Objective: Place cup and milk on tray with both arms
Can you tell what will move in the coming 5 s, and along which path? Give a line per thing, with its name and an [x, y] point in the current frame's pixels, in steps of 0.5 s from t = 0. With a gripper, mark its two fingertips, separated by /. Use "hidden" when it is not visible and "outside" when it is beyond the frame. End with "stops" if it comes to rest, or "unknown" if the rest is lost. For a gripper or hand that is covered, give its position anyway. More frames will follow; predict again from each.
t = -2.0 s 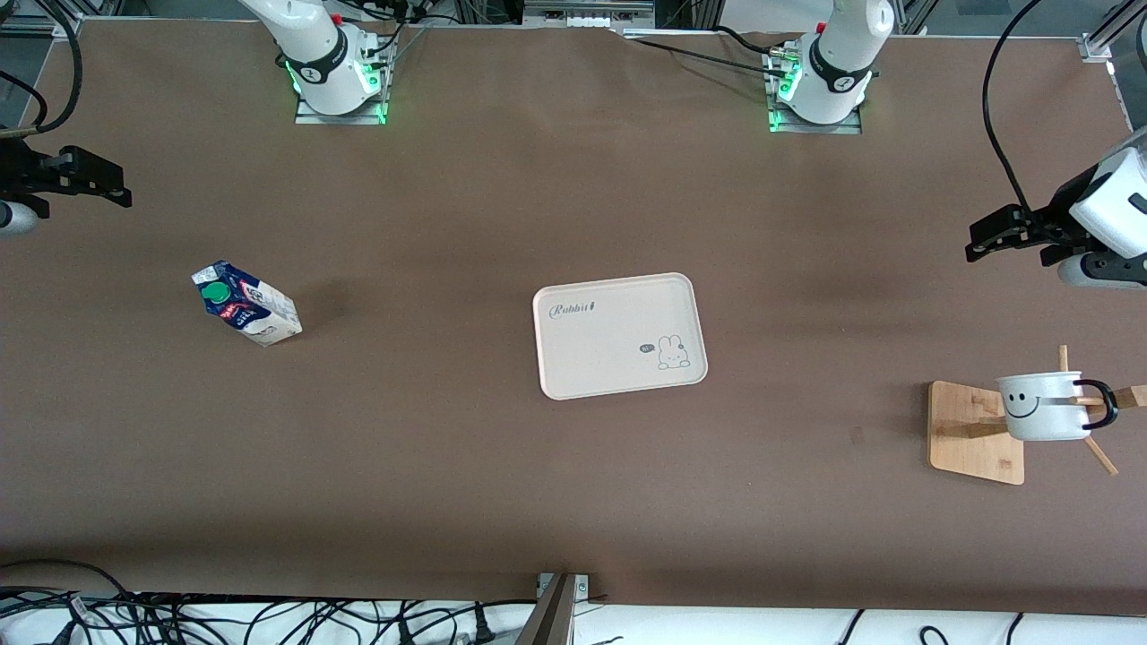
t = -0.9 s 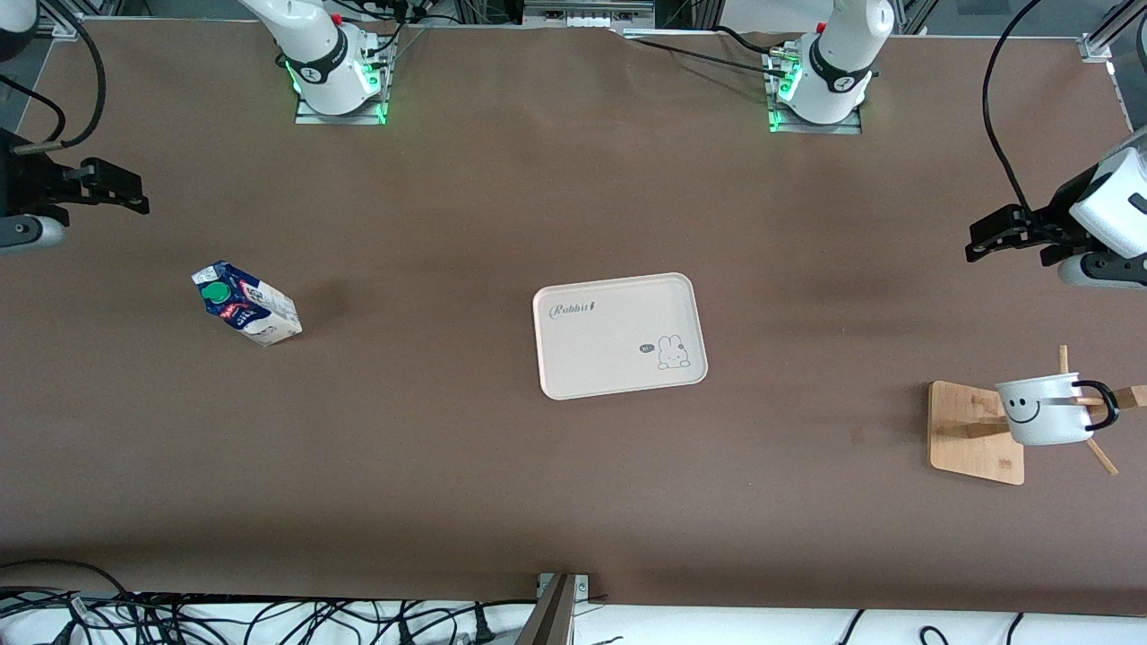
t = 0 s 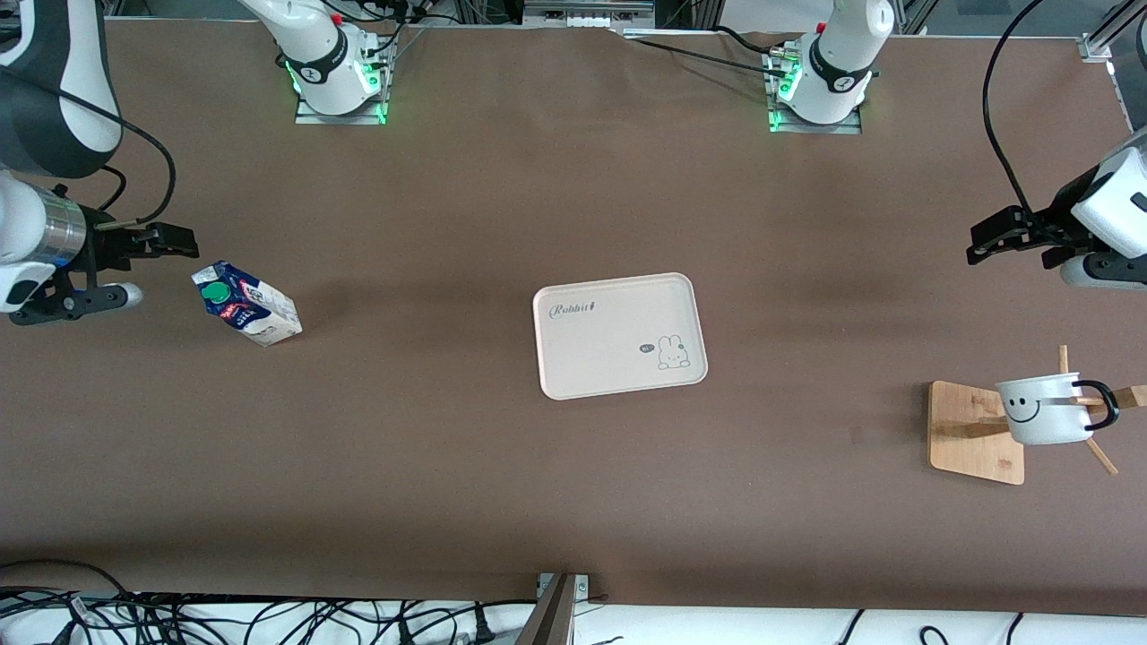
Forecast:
blue and white milk carton: [247, 303] [247, 303] [247, 303] [247, 303] [247, 303] [247, 303] [247, 303] [247, 303] [249, 303] [255, 309] [262, 324]
robot's left gripper: [971, 258]/[1040, 262] [964, 285]/[1033, 289] [957, 331]/[1021, 332] [958, 344]/[1020, 343] [961, 370]/[1022, 368] [960, 380]/[1022, 378] [975, 386]/[1039, 384] [976, 389]/[1031, 388] [984, 391]/[1027, 390] [1000, 393]/[1023, 392] [1002, 394]/[1015, 393]
robot's right gripper: [130, 263]/[192, 252] [142, 276]/[201, 262] [152, 285]/[209, 271] [179, 299]/[233, 284] [193, 298]/[243, 275] [193, 298]/[241, 272] [187, 295]/[235, 271] [189, 294]/[236, 270] [201, 294]/[240, 274] [231, 293]/[250, 284] [225, 302]/[245, 293]

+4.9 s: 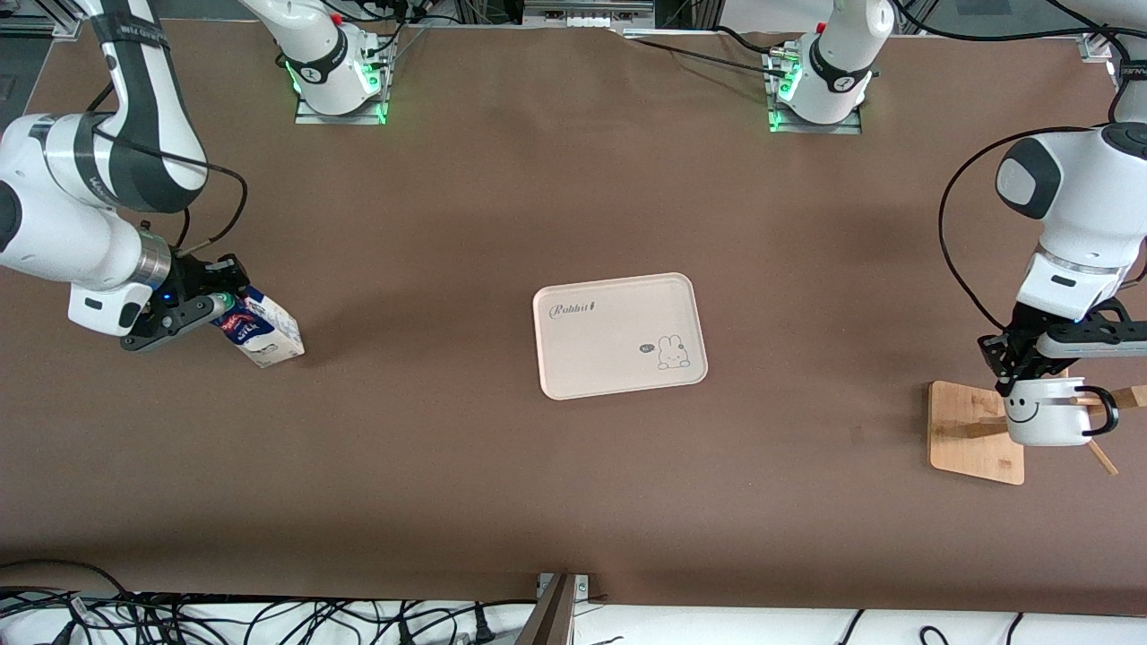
blue and white milk carton: [255, 324] [321, 318] [403, 310] [493, 303] [539, 325] [566, 314] stops
white smiley mug: [1050, 412] [1046, 416] [1036, 422] [1020, 421] [979, 379] [962, 351] [910, 315] [871, 317] [850, 322] [833, 326] hidden
robot's left gripper: [1003, 394]/[1015, 393] [998, 396]/[1006, 396] [991, 396]/[997, 396] [979, 392]/[985, 392] [947, 351]/[952, 351] [934, 321]/[939, 321] [892, 276]/[896, 277] [859, 279]/[863, 280] [833, 288]/[838, 289] [816, 292]/[821, 293] [753, 278]/[758, 279]
robot's right gripper: [223, 303]/[242, 293] [282, 293]/[303, 285] [373, 277]/[396, 272] [474, 270]/[498, 267] [522, 294]/[544, 293] [555, 284]/[577, 280] [557, 285]/[578, 280] [558, 290]/[580, 285] [561, 303]/[582, 299] [549, 306]/[594, 298] [532, 313]/[588, 307]

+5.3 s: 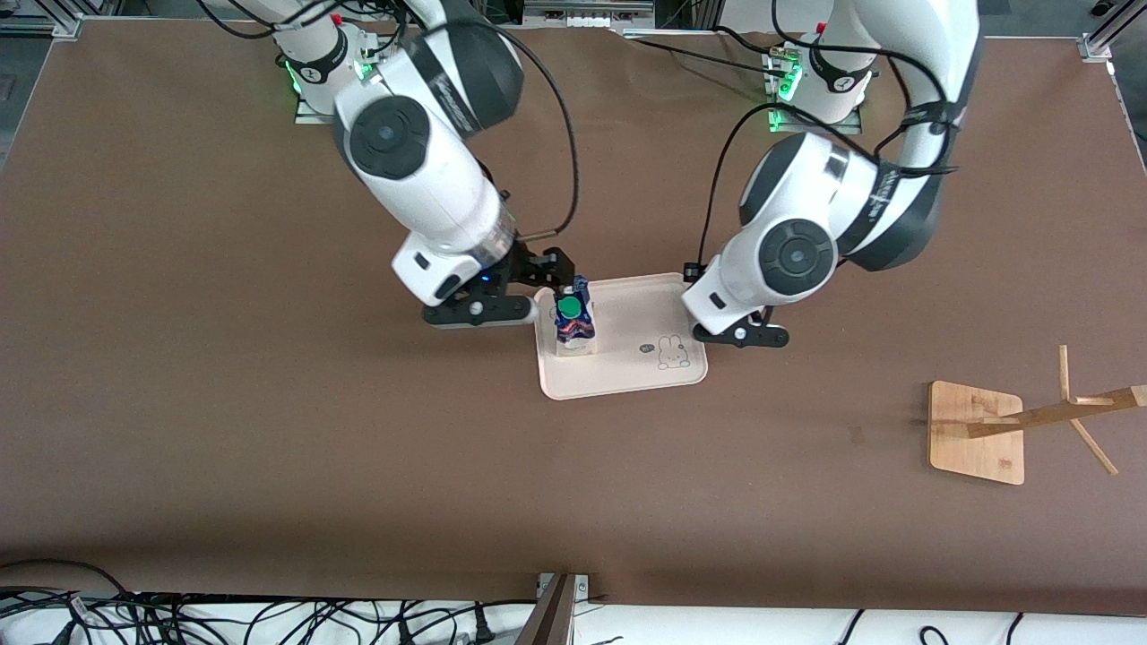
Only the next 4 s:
robot's left gripper: [714, 277]/[718, 278] [667, 292]/[671, 292] [660, 303]/[664, 303] [657, 306]/[661, 306] [654, 304]/[657, 304] [640, 303]/[661, 303] [637, 317]/[682, 314] [698, 333]/[754, 324] [825, 270]/[892, 267]
robot's right gripper: [498, 297]/[559, 293] [362, 289]/[426, 295] [210, 295]/[269, 306] [127, 289]/[197, 301] [101, 271]/[179, 273] [74, 259]/[151, 259] [43, 249]/[118, 248] [61, 252]/[135, 248] [67, 251]/[141, 246]

